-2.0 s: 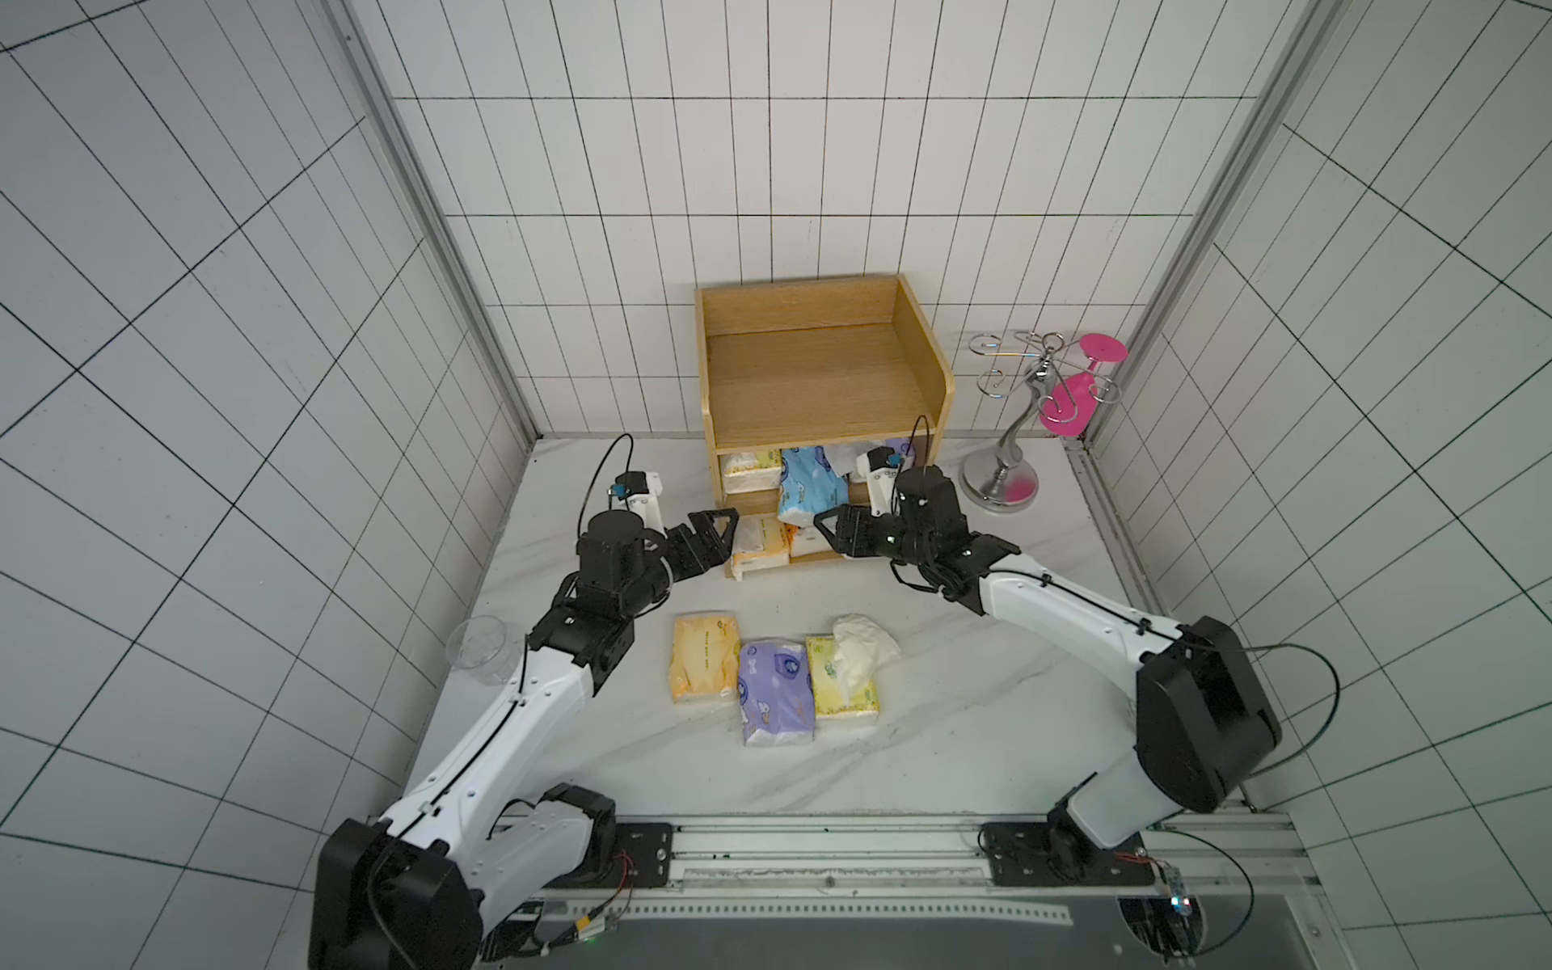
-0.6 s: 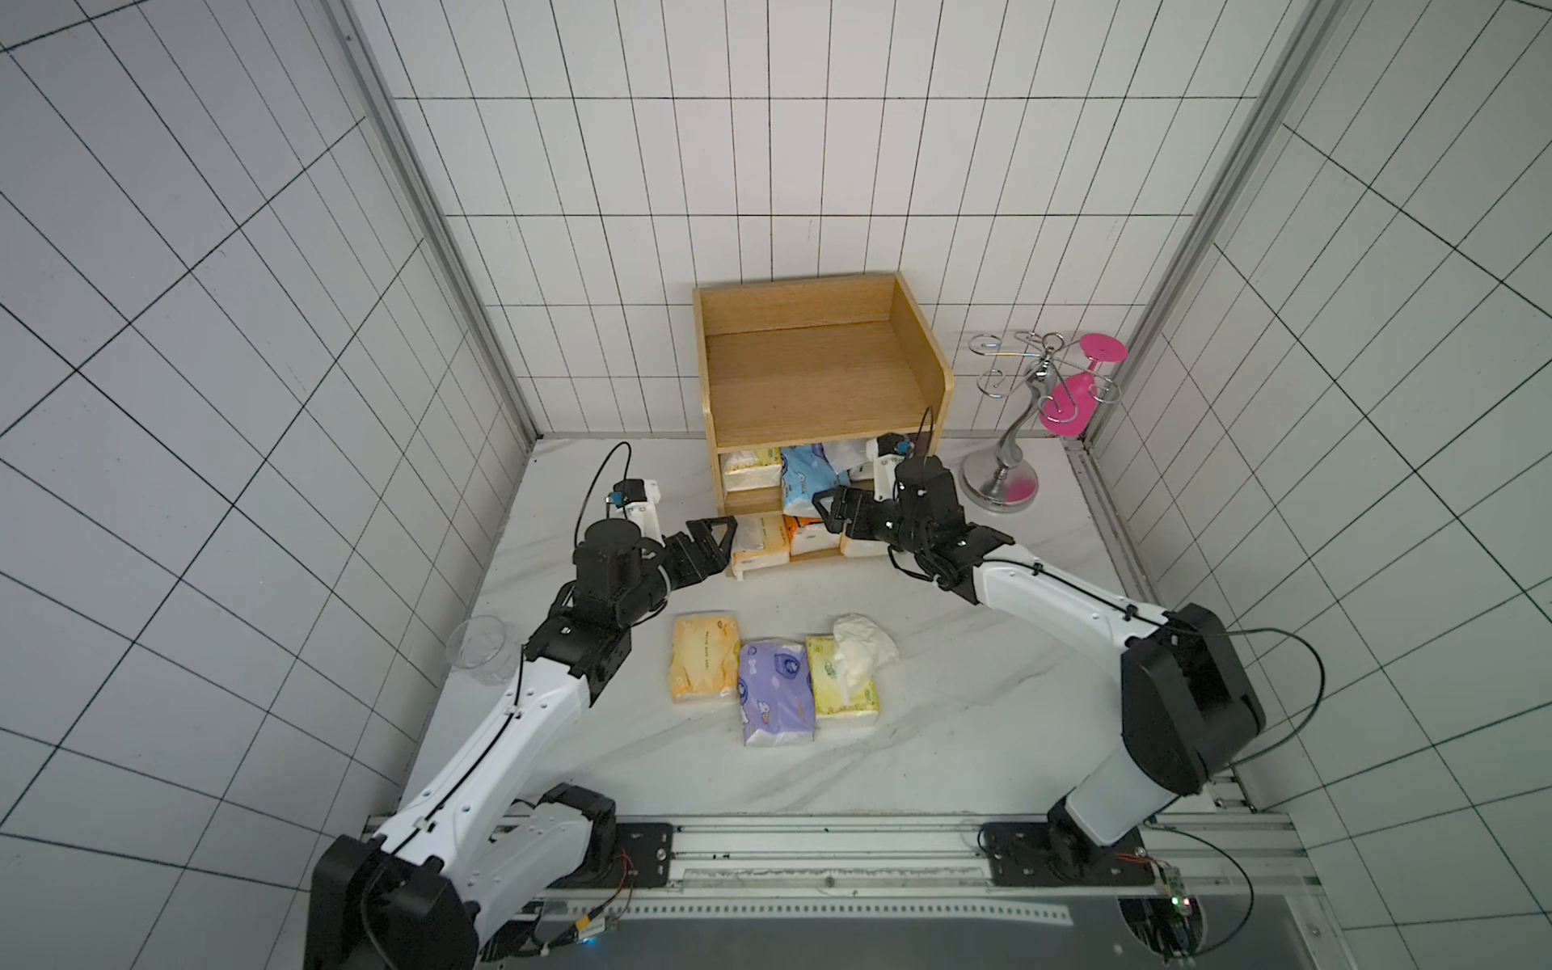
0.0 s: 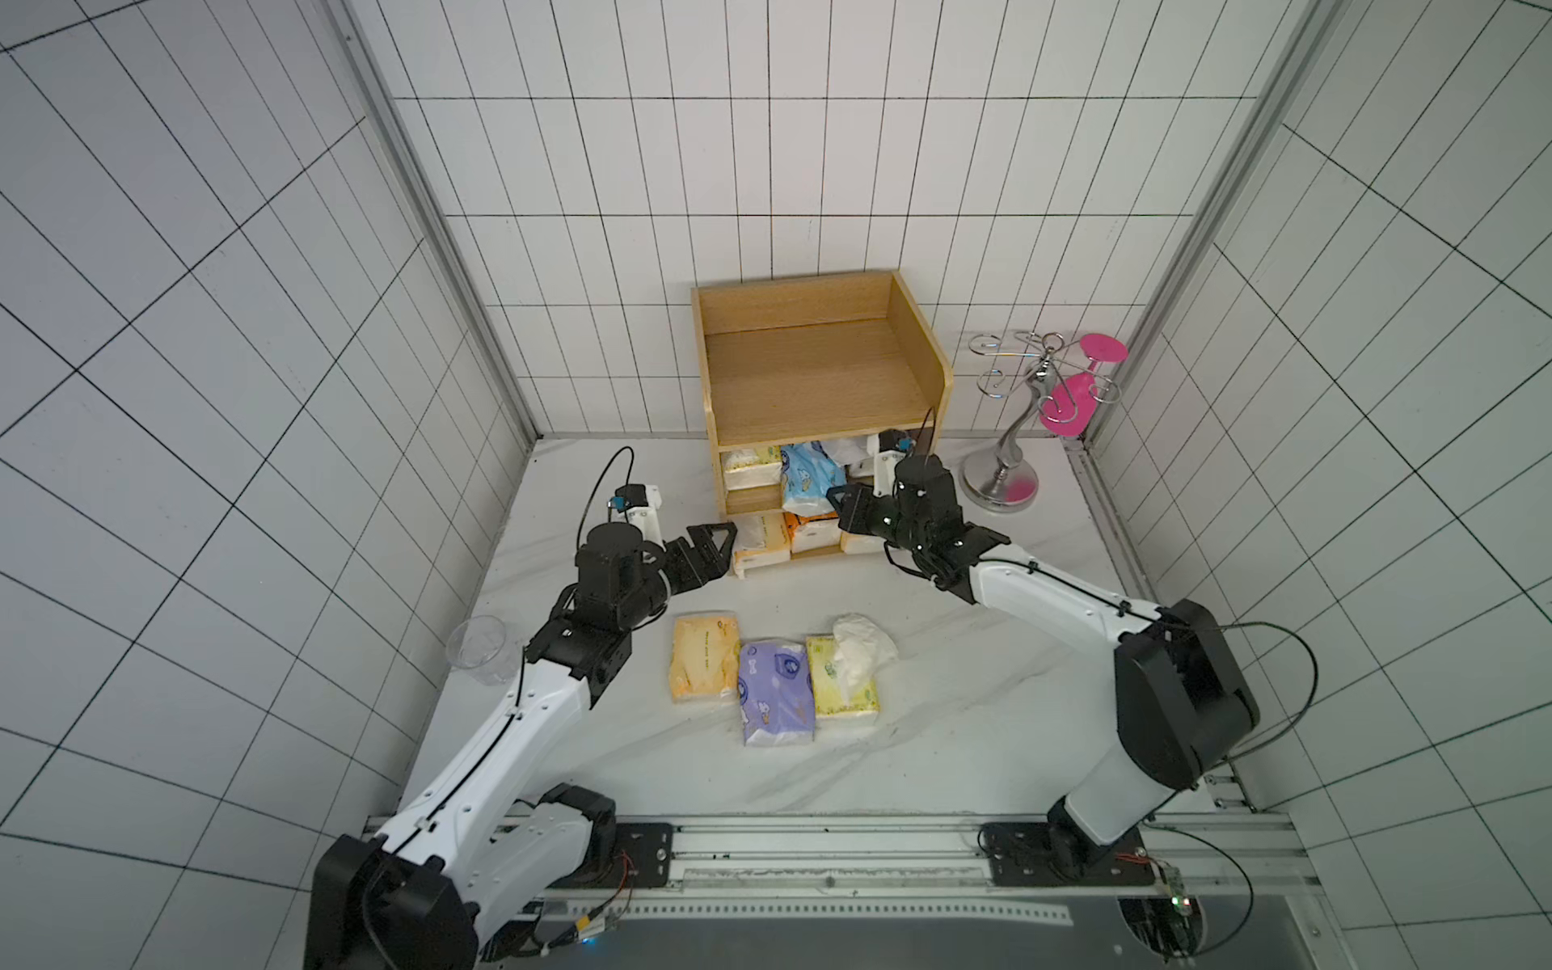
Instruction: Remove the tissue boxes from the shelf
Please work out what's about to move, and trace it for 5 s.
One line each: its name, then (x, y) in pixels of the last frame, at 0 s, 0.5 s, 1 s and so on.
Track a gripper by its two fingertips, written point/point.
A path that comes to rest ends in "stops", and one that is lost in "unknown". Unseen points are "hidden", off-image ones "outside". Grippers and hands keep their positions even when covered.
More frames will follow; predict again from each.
blue tissue pack: (812, 475) (822, 512) (893, 580) (939, 663) (931, 665) (913, 662) stops
robot's left gripper: (689, 544)/(734, 528) (676, 541)/(722, 524) (676, 546)/(722, 528) (681, 548)/(728, 530) (680, 549)/(727, 530) (681, 548)/(728, 529) (675, 521)/(721, 502) (681, 511)/(726, 493) (676, 513)/(721, 497) (669, 517)/(715, 501) (665, 506)/(709, 486)
robot's right gripper: (829, 492)/(834, 492) (844, 537)/(848, 537) (921, 608)/(926, 608) (943, 686)/(986, 690) (953, 662)/(990, 672) (905, 647)/(934, 655) (901, 572)/(921, 578) (811, 491)/(829, 496) (787, 484)/(809, 487) (767, 475)/(792, 477) (773, 469)/(798, 471)

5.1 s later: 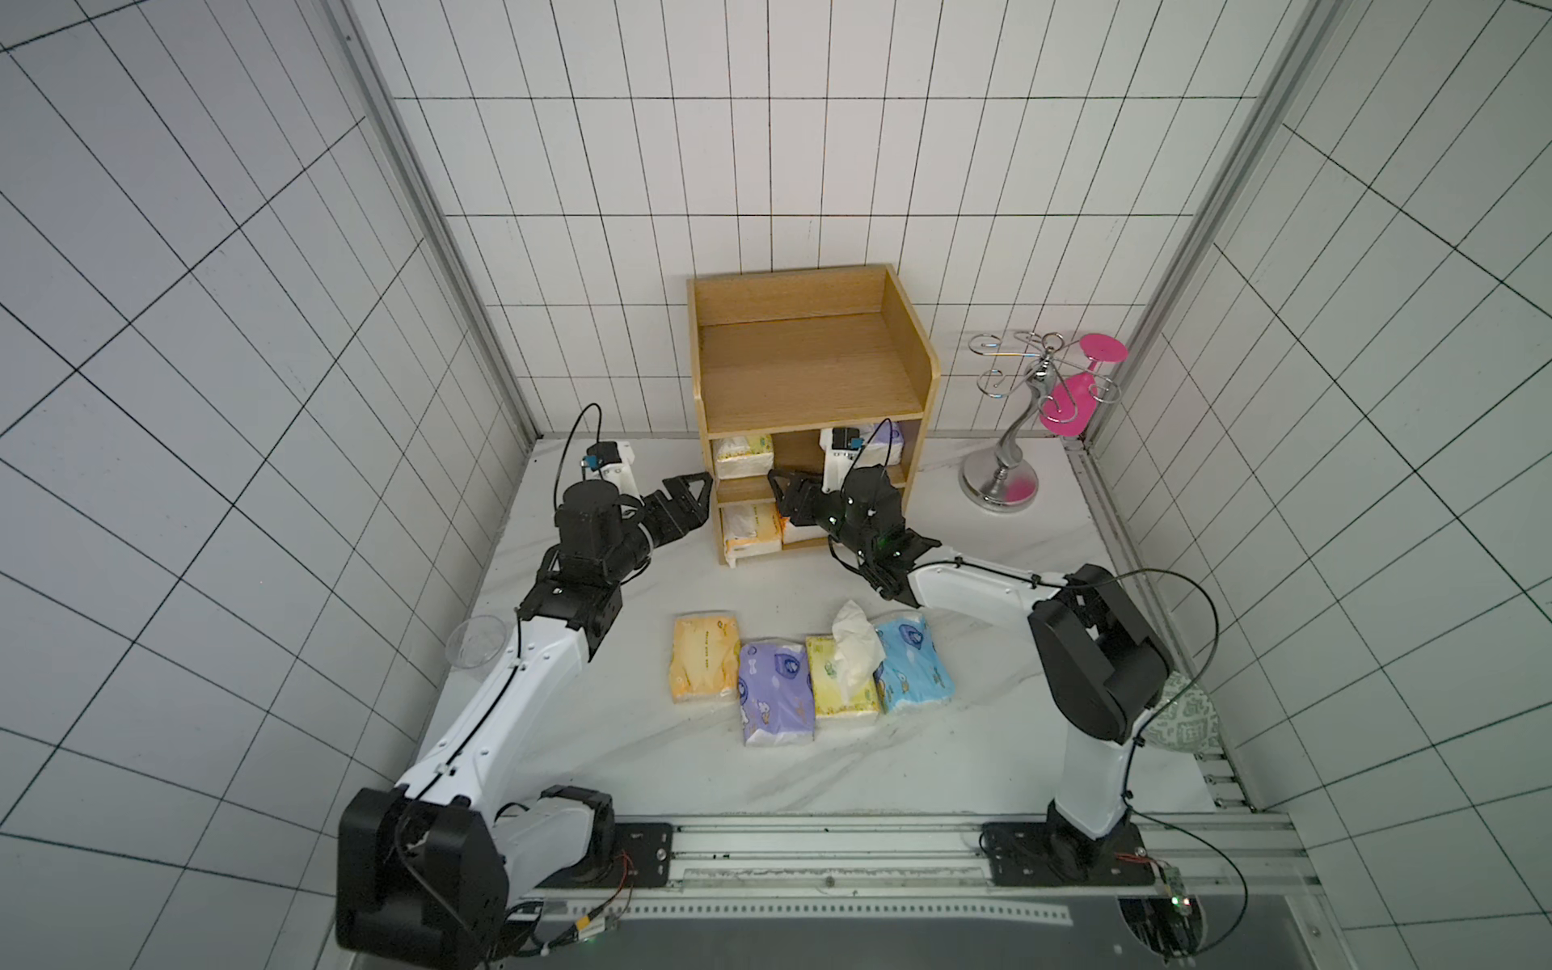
yellow tissue pack: (744, 453) (744, 453) (744, 453) (747, 453) (764, 459) (786, 468) (786, 468) (781, 464) (776, 460) (783, 460) (801, 476)
pale orange tissue pack: (752, 529) (752, 529) (752, 529) (755, 529) (772, 535) (795, 543) (795, 543) (789, 541) stops
robot's left gripper: (666, 498)/(709, 477) (676, 469)/(718, 452) (685, 447)/(723, 435) (698, 419)/(727, 408) (739, 434)/(758, 429) (768, 444)/(790, 441) (771, 441)/(795, 439) (776, 445)/(800, 444) (773, 445)/(797, 443) (760, 447)/(784, 445) (735, 453)/(764, 448)
robot's right gripper: (773, 469)/(798, 471) (771, 465)/(795, 467) (779, 456)/(804, 457) (813, 466)/(838, 465) (853, 500)/(876, 497) (849, 492)/(871, 489) (831, 473)/(851, 473) (811, 465)/(832, 468) (790, 463)/(805, 465) (801, 472)/(803, 472) (822, 503)/(839, 504)

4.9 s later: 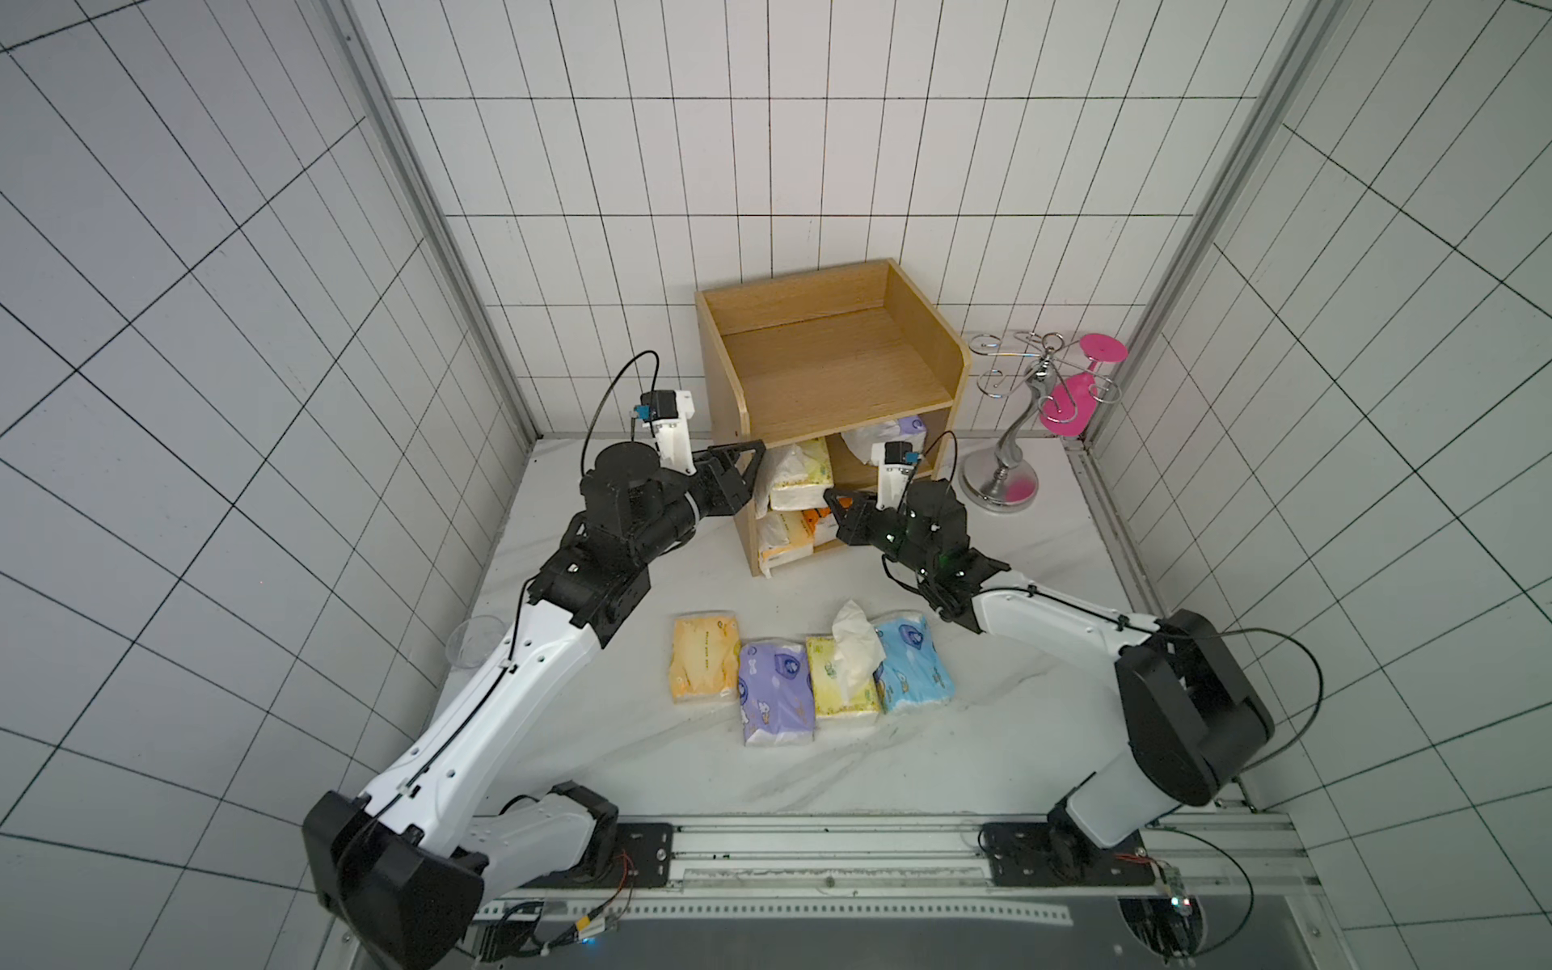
yellow tissue pack: (800, 475) (803, 478) (803, 478) (809, 491) (854, 542) (922, 594) (963, 609) (958, 609) (954, 610) (965, 623) (965, 626)
robot's left gripper: (738, 450)/(763, 446) (729, 464)/(766, 457) (730, 479)/(768, 471) (730, 489)/(769, 480) (724, 490)/(765, 479) (730, 496)/(770, 485) stops
robot's right gripper: (824, 493)/(827, 494) (826, 503)/(859, 504) (806, 500)/(836, 501) (824, 501)/(827, 501) (882, 580)/(886, 579) (950, 621)/(954, 621) (973, 623)/(1014, 636) (969, 596)/(1000, 607) (950, 604)/(967, 607) (980, 605)/(997, 608) (935, 593)/(955, 596)

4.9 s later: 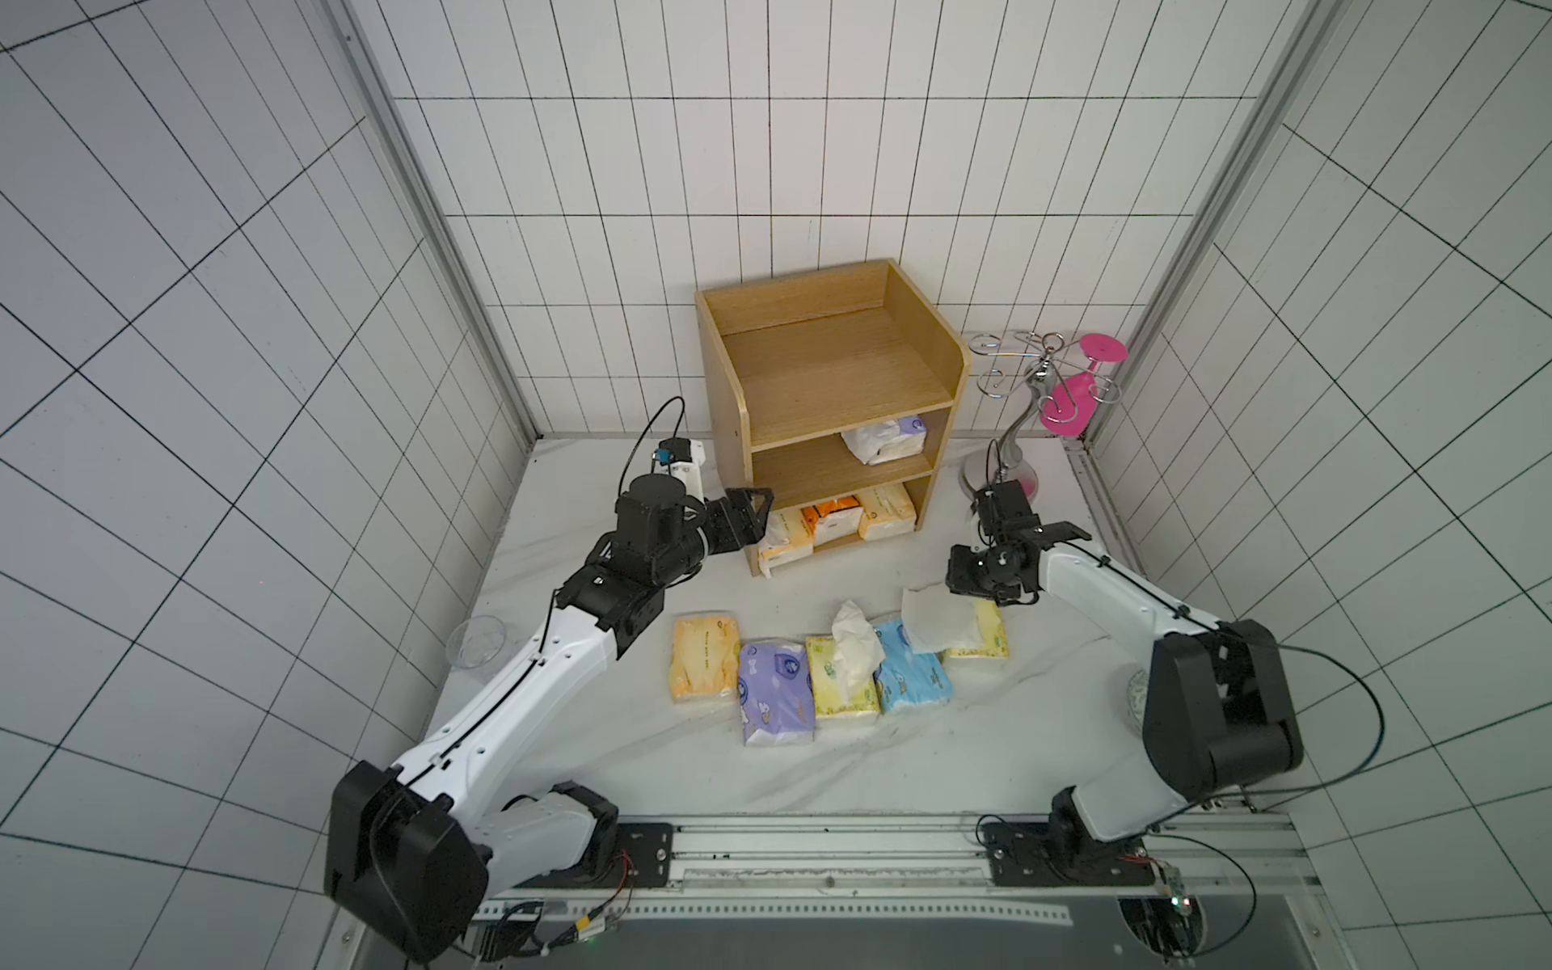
yellow tissue pack: (965, 623) (965, 635) (977, 660) stops
robot's left gripper: (726, 504)/(771, 494) (726, 505)/(771, 496) (729, 500)/(774, 491) (740, 489)/(781, 483) (742, 485)/(783, 484) (737, 499)/(779, 499) (730, 508)/(773, 508) (729, 506)/(771, 505) (731, 472)/(775, 471) stops
robot's right gripper: (945, 581)/(967, 585) (933, 611)/(951, 613) (941, 614)/(976, 620) (915, 492)/(936, 508) (889, 436)/(903, 455) (888, 421)/(901, 442) (897, 430)/(898, 432) (899, 444)/(902, 447) (873, 444)/(893, 465) (871, 425)/(892, 448) (869, 425)/(875, 431)

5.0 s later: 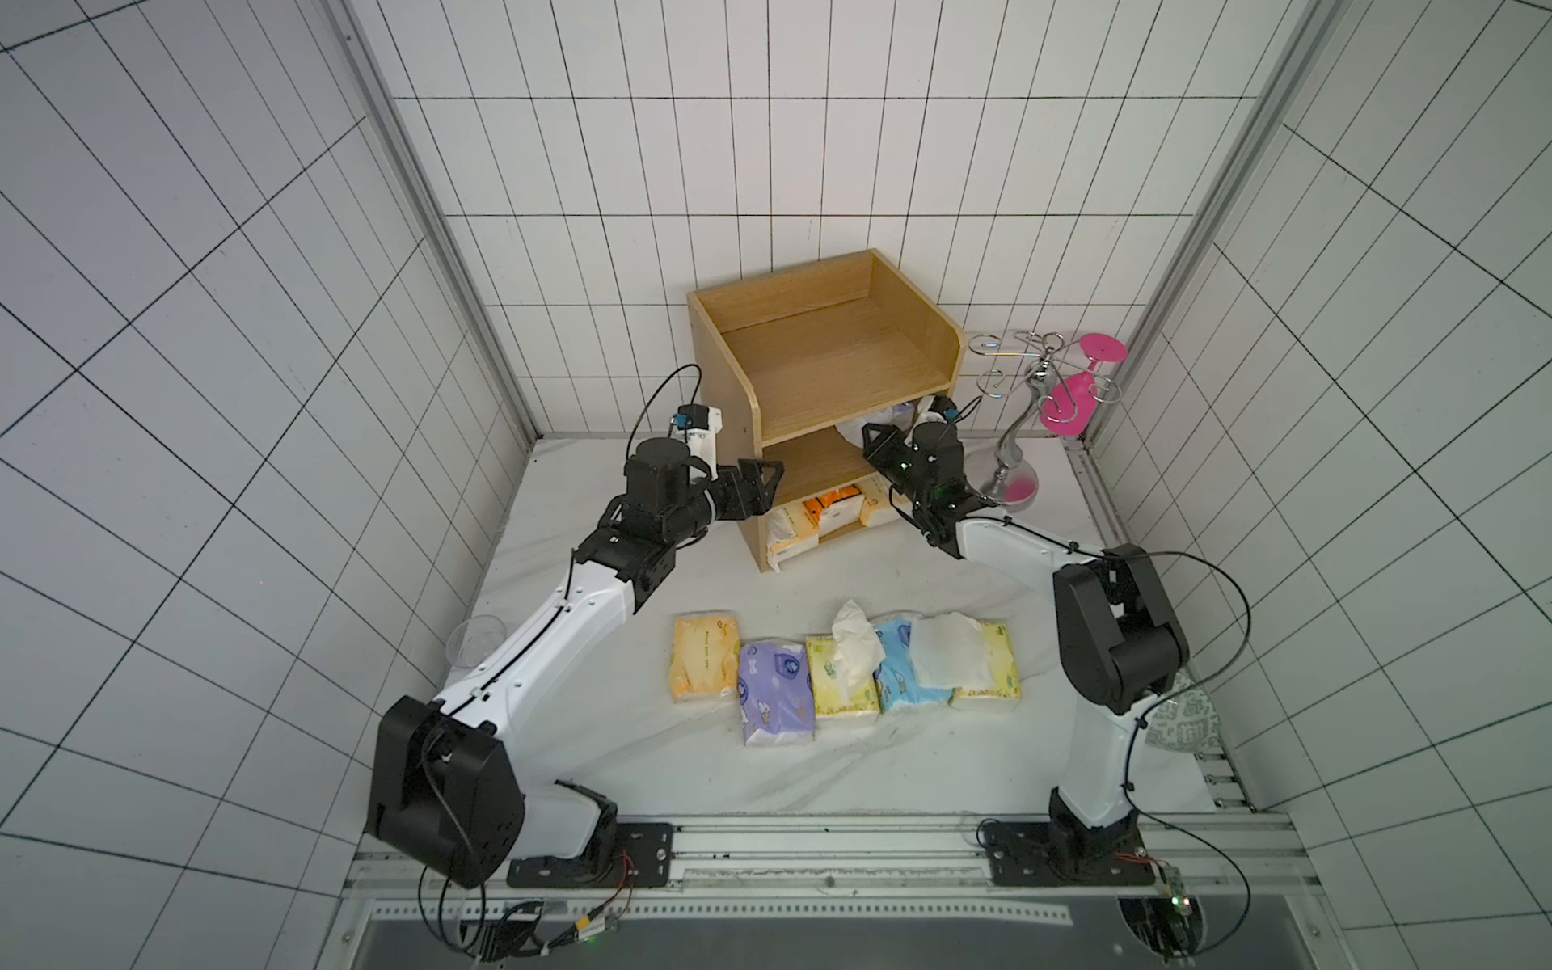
purple tissue pack: (875, 424) (878, 429) (880, 433) (883, 436) (883, 436) (875, 436) (889, 466) (913, 543) (919, 585) stops
robot's left gripper: (738, 470)/(782, 467) (739, 473)/(782, 470) (730, 469)/(774, 465) (728, 470)/(772, 467) (730, 474)/(773, 470) (734, 480)/(777, 477) (725, 477)/(769, 473) (721, 479)/(766, 475) (732, 491)/(777, 487) (713, 505)/(762, 498) (695, 517)/(746, 510)
robot's right gripper: (869, 425)/(875, 431) (886, 436)/(887, 437) (890, 444)/(913, 464) (905, 442)/(926, 463) (895, 431)/(916, 453) (901, 443)/(905, 447) (918, 471)/(919, 472) (948, 560)/(950, 561) (950, 598)/(981, 616) (925, 550)/(969, 556) (904, 588)/(952, 586)

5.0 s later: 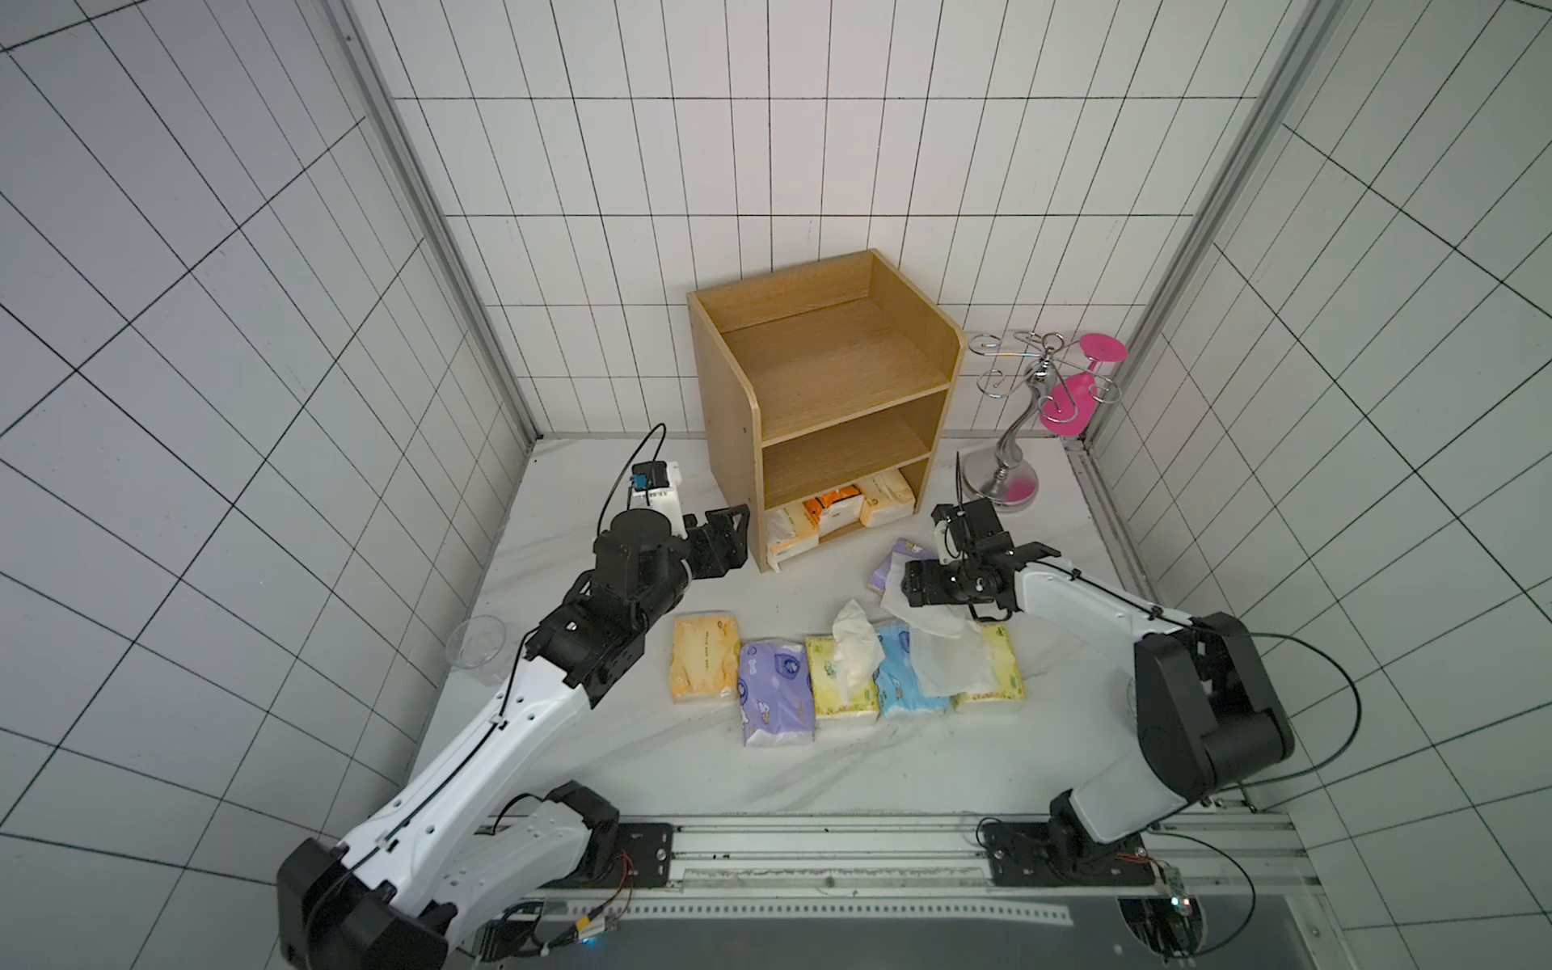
purple tissue pack: (917, 580) (931, 575) (931, 575) (938, 573) (951, 576) stops
pale orange tissue pack: (788, 533) (788, 533) (788, 533) (788, 533) (788, 533) (788, 533) (786, 531) (785, 531) (784, 531) (788, 555) (791, 597)
robot's left gripper: (695, 518)/(746, 510) (710, 513)/(760, 506) (717, 517)/(767, 511) (715, 519)/(765, 513) (727, 510)/(777, 504) (737, 464)/(786, 456) (713, 456)/(759, 444) (709, 458)/(755, 448) (697, 457)/(743, 446) (699, 459)/(744, 447) (708, 463)/(754, 453)
robot's right gripper: (905, 587)/(953, 585) (953, 564)/(998, 576) (936, 561)/(983, 566) (942, 567)/(975, 574) (964, 566)/(1008, 583) (923, 534)/(949, 550) (841, 541)/(856, 557) (796, 519)/(810, 535) (796, 528)/(800, 532) (809, 573)/(813, 575) (805, 609)/(832, 621)

